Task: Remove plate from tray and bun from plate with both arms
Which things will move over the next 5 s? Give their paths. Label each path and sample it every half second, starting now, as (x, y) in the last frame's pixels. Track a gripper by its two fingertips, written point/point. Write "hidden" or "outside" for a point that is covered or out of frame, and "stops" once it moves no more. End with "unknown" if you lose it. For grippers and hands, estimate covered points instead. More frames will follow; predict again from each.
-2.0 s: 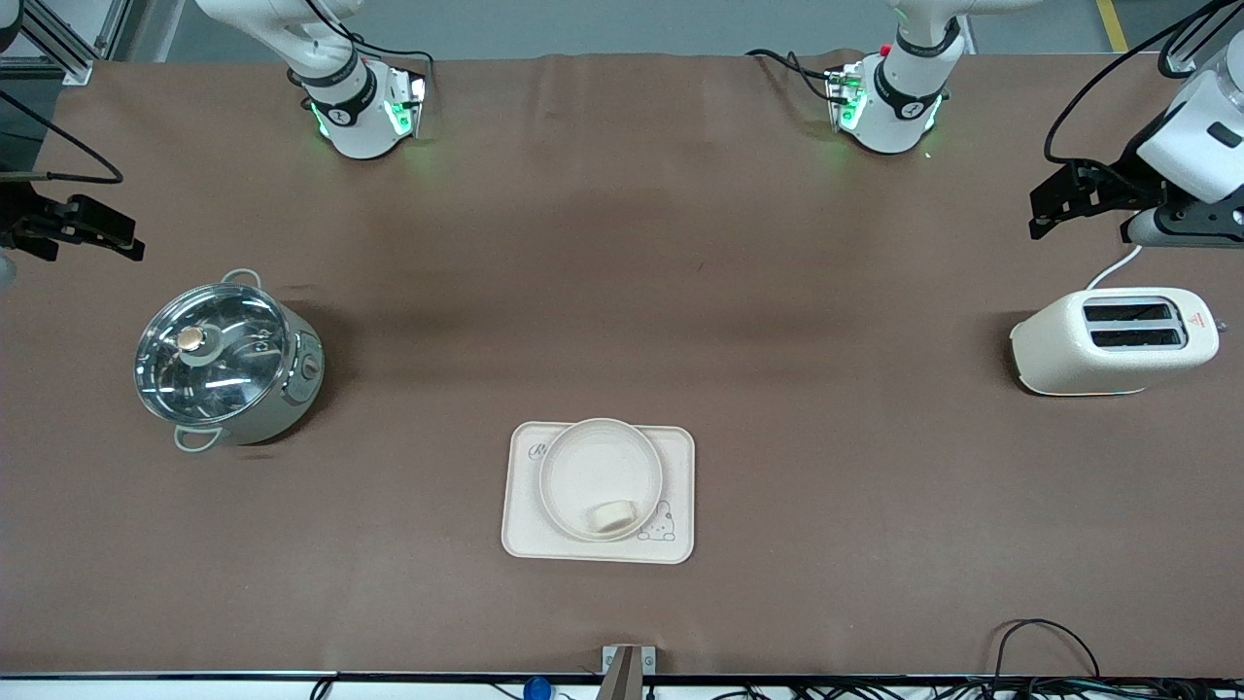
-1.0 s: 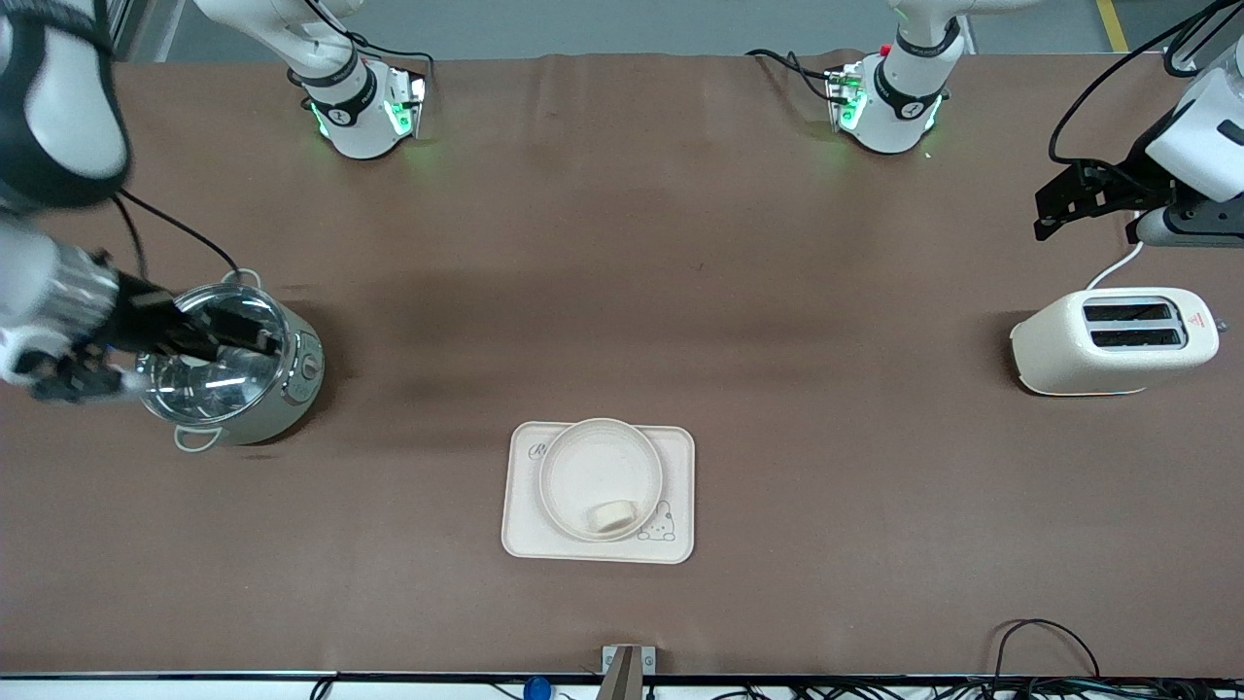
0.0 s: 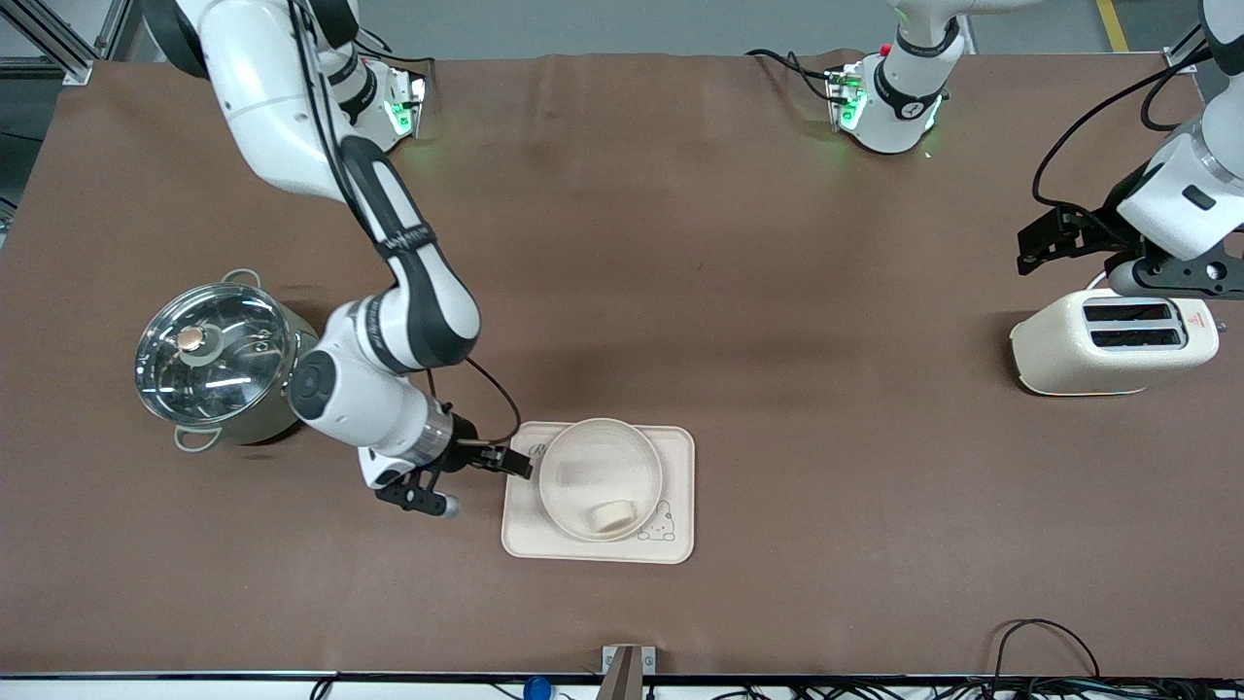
round white plate: (601, 478) (603, 478) (605, 478) (606, 469) (606, 445) (605, 421) (603, 395) (600, 364) (597, 334) stops
small white bun: (612, 515) (615, 515) (617, 515) (618, 506) (619, 483) (620, 459) (619, 432) (617, 398) (614, 364) stops
robot's left gripper: (1023, 269)/(1103, 272) (1019, 276)/(1099, 279) (1009, 283)/(1088, 285) (979, 306)/(1051, 308) (928, 324)/(997, 319) (881, 317)/(948, 307) (831, 317)/(896, 301) (754, 355)/(808, 329) (697, 383)/(739, 351) (655, 383)/(688, 352) (623, 375)/(651, 348)
robot's right gripper: (483, 464)/(527, 474) (517, 478)/(555, 486) (537, 479)/(554, 482) (541, 480)/(549, 481) (550, 479)/(552, 479) (541, 470)/(544, 470) (540, 369)/(542, 369) (549, 340)/(551, 339) (539, 338)/(541, 338) (520, 345)/(545, 341) (397, 354)/(442, 350)

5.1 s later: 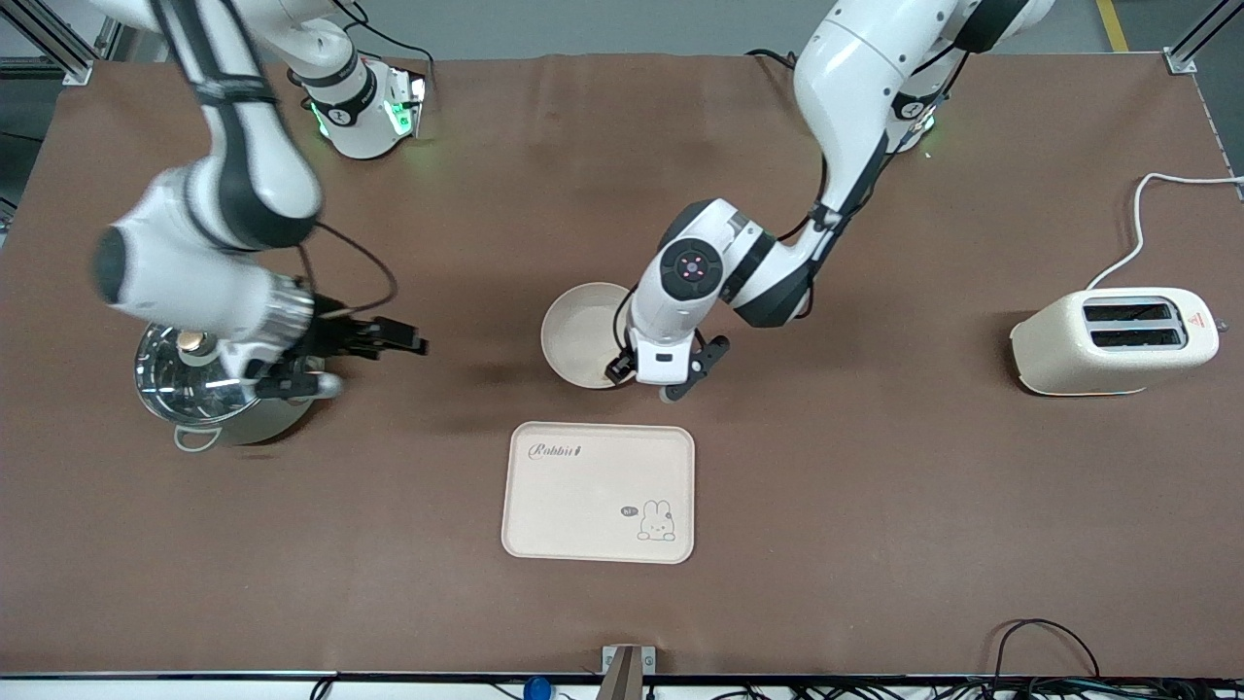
small white bun: (616, 364) hidden hidden hidden (725, 404) (850, 437) (887, 443) stops
robot's left gripper: (618, 373)/(646, 346) (598, 375)/(622, 351) (604, 373)/(613, 364) (608, 363)/(612, 360) (747, 413)/(750, 410) (875, 443)/(877, 440) (887, 449)/(896, 439) (881, 466)/(917, 432) (963, 426)/(1020, 397) (1028, 294)/(1110, 287) (1036, 257)/(1122, 259)
robot's right gripper: (378, 353)/(423, 348) (204, 325)/(268, 317) (58, 252)/(133, 252) (23, 244)/(105, 248) (21, 246)/(103, 250) (25, 248)/(106, 251) stops

